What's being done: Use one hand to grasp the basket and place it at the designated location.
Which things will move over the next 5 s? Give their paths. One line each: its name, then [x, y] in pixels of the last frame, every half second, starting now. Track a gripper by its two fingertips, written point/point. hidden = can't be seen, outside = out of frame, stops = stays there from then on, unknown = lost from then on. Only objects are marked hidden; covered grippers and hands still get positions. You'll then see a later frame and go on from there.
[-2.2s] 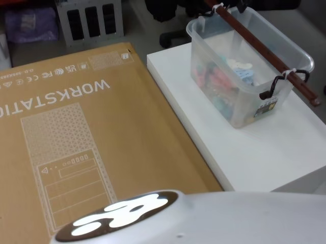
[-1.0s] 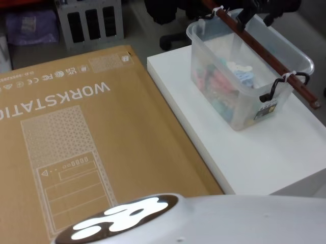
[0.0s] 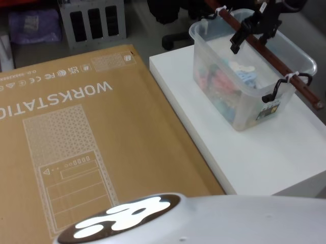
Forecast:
clear plastic basket with brown handle: [249, 69] [249, 69] [249, 69] [248, 68] [248, 67] [246, 61] [241, 45] [236, 30] [219, 27] [194, 31] [175, 42]
robot's right gripper: [252, 61]/[234, 38] [253, 70]/[235, 48] [252, 70]/[236, 50] [247, 61]/[239, 51] [244, 56]/[240, 51] [246, 50]/[242, 44] [248, 32]/[244, 26] [243, 8]/[237, 1] outside [201, 1]/outside [183, 17]/[173, 12]

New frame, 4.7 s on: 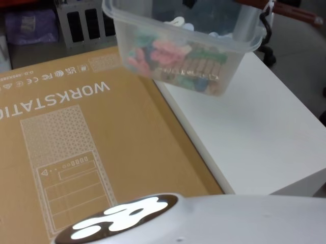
clear plastic basket with brown handle: [183, 33] [169, 48] [155, 64] [141, 79] [128, 106] [119, 127] [106, 141] [103, 155] [107, 164] [108, 168] [108, 164]
robot's right gripper: [193, 8]/[184, 2] [177, 24]/[167, 20] [165, 46]/[154, 43] [151, 67]/[141, 66] [137, 96]/[127, 97] [128, 116]/[118, 117] [115, 134]/[105, 135] [111, 147]/[101, 148] [114, 158]/[104, 160] [117, 162]/[108, 163] [121, 154]/[99, 157]

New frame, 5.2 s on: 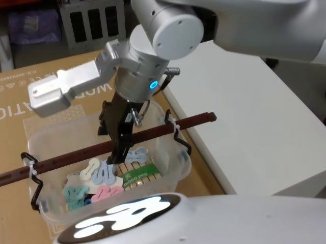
clear plastic basket with brown handle: [107, 162] [107, 162] [107, 162] [107, 162] [107, 162] [107, 162] [107, 162] [107, 162] [106, 161] [102, 155] [96, 142]
robot's right gripper: [122, 149]/[91, 151] [122, 130]/[79, 129] [123, 113]/[80, 107] [125, 112]/[81, 106] [126, 135]/[84, 136] [127, 146]/[86, 150] [133, 152]/[94, 158] [130, 158]/[98, 162] [120, 156]/[107, 158] [113, 149]/[110, 149] [109, 133]/[107, 133]

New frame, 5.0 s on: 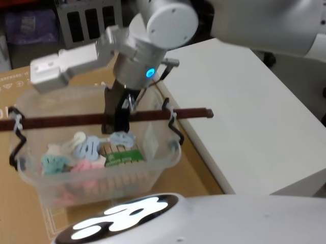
clear plastic basket with brown handle: [96, 142] [99, 114] [110, 87] [132, 64] [157, 46] [184, 39] [210, 33] [233, 30] [242, 39] [250, 48] [257, 56]
robot's right gripper: [109, 133]/[107, 133] [112, 107]/[110, 107] [123, 79]/[122, 78] [144, 50]/[143, 50] [169, 31]/[167, 30] [195, 17]/[194, 16] [222, 11]/[221, 10] [240, 17]/[239, 16] [250, 35]/[249, 34] [253, 38]/[253, 37] [253, 46]/[252, 45]

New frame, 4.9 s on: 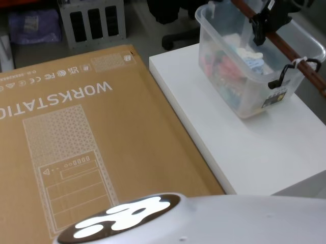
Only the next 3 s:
clear plastic basket with brown handle: [257, 55] [255, 60] [253, 65] [251, 71] stops
robot's right gripper: [254, 44]/[253, 43] [248, 56]/[248, 55] [249, 66]/[248, 65] [251, 71]/[247, 66] [256, 57]/[245, 40] [262, 39]/[246, 11] [264, 23]/outside

